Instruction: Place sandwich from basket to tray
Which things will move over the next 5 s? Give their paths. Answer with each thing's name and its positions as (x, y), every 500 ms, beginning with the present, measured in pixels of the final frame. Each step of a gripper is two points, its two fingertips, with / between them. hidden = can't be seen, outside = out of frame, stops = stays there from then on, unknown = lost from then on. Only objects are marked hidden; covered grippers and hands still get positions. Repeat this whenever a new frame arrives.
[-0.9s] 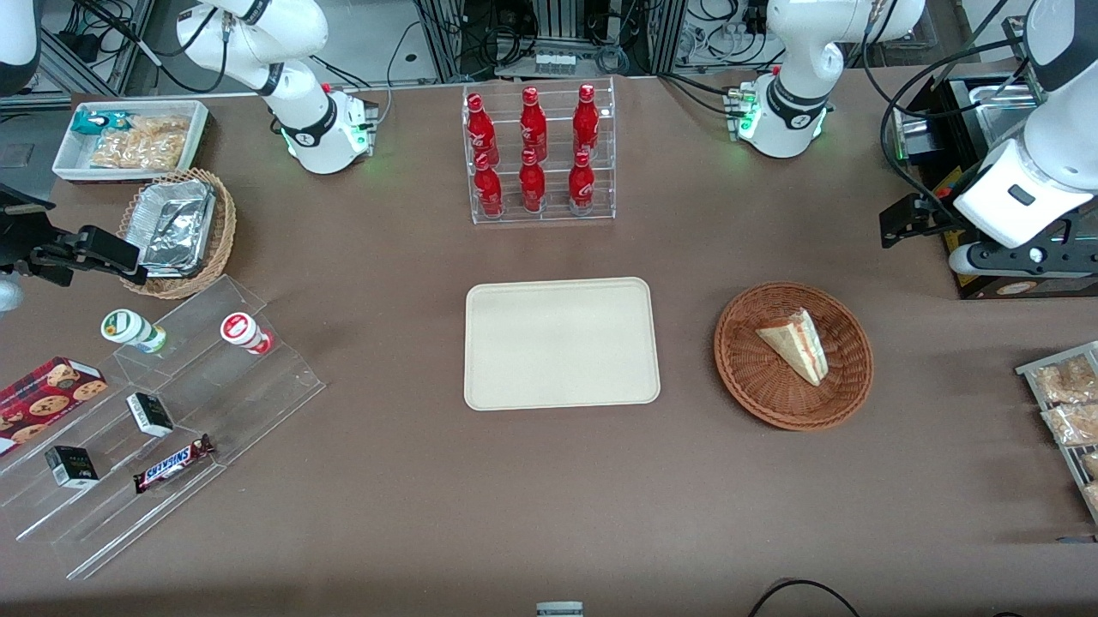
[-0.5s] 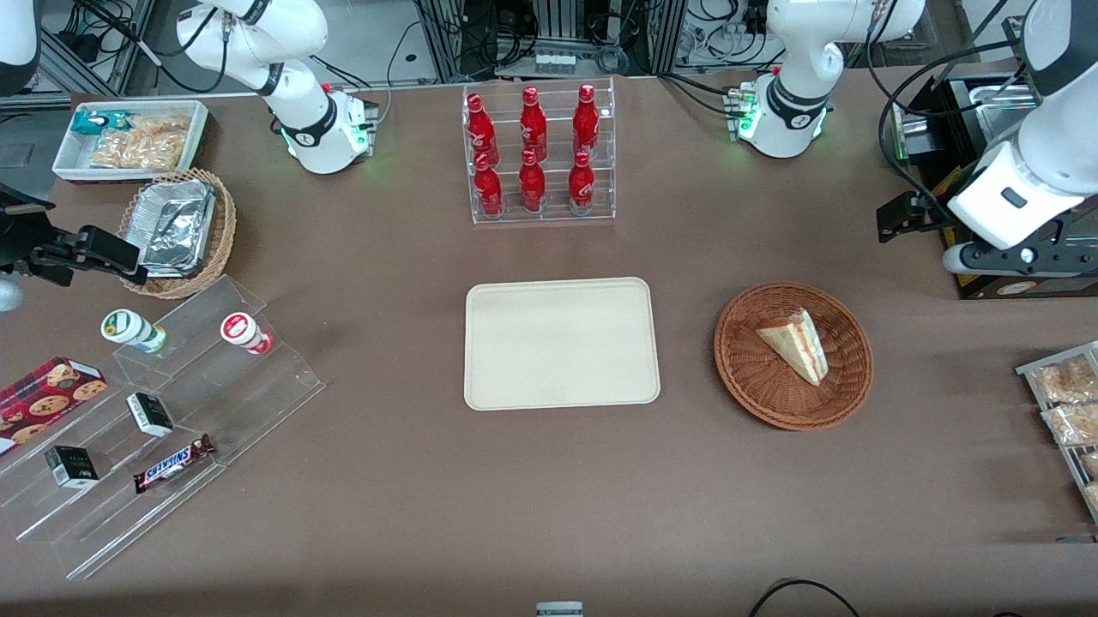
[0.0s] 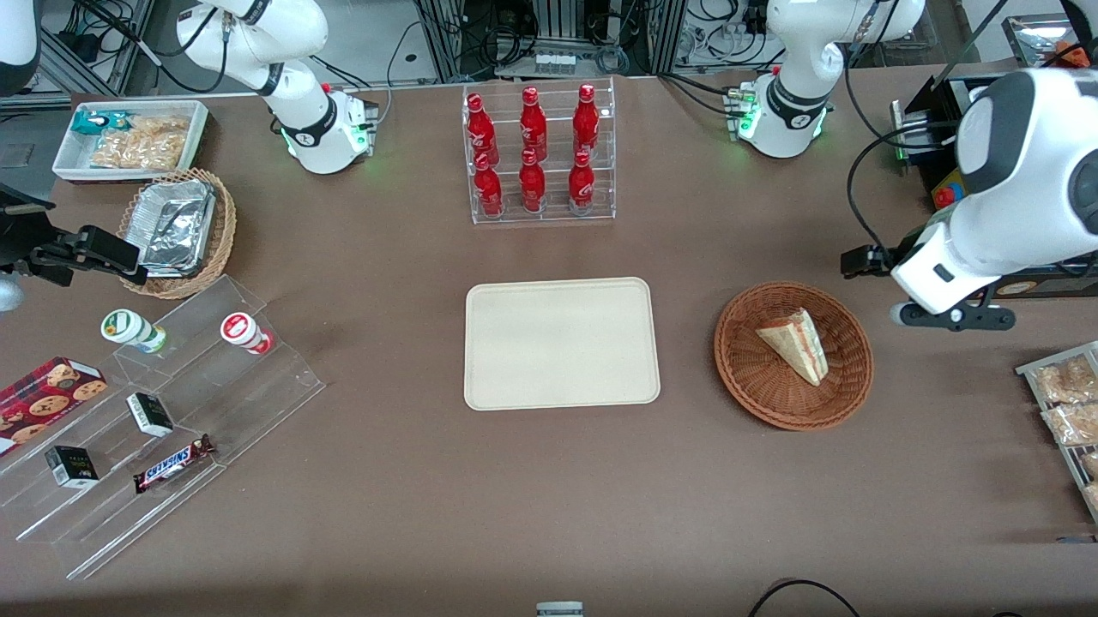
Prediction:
wrapped triangular sandwich: (794, 344) (794, 344) (794, 344) (794, 345) (795, 347) (796, 350) (770, 351) (699, 351) (628, 350) (584, 350) (559, 341)
gripper: (848, 273)/(910, 276) (819, 303)/(873, 303) (801, 320)/(847, 305) (800, 339)/(829, 305) (783, 345)/(810, 311) (783, 339)/(800, 318) (792, 340)/(799, 336) (723, 333)/(730, 331) (619, 329)/(626, 327) (573, 327)/(580, 325) (553, 320)/(560, 318)

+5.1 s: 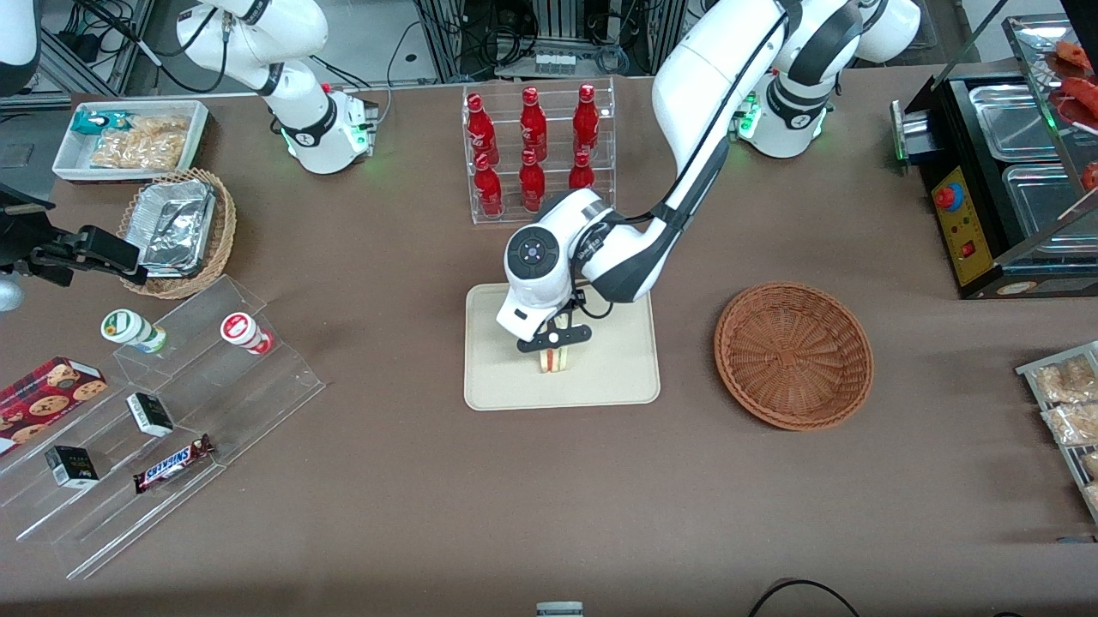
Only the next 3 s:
gripper: (549, 316)/(556, 315) (550, 316)/(557, 315) (538, 320)/(562, 315) (560, 328)/(609, 313) (648, 342)/(701, 324) (739, 317)/(796, 306) (838, 245)/(902, 244)

